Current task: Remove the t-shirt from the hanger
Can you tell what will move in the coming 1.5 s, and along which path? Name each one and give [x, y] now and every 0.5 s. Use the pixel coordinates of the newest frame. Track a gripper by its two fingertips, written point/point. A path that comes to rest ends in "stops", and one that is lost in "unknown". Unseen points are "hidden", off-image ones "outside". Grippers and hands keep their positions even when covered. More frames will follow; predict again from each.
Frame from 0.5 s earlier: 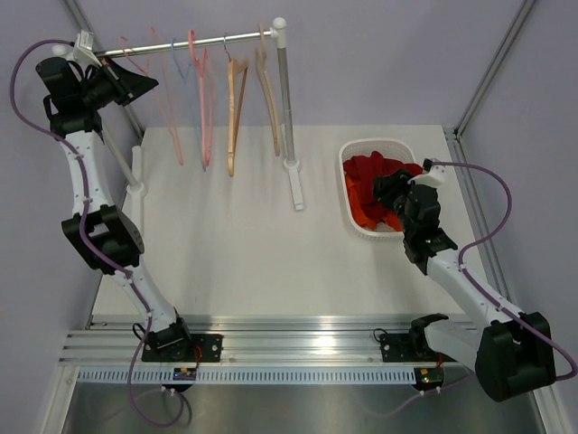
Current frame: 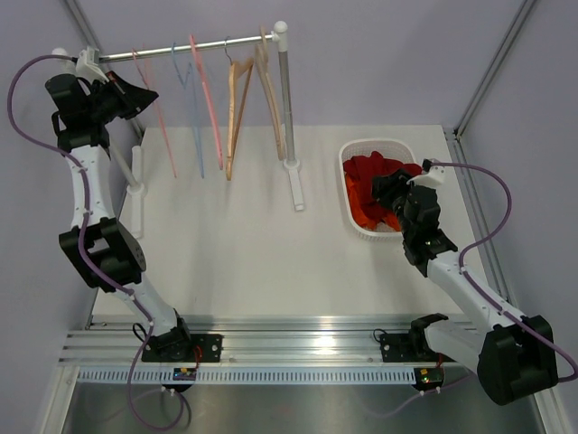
robot's left gripper: [156, 94]/[156, 94] [151, 106]/[164, 95] [153, 124]/[173, 111] [177, 177]/[203, 177]
robot's right gripper: [374, 177]/[386, 182] [374, 176]/[386, 181] [375, 175]/[390, 182] [381, 164]/[407, 173]

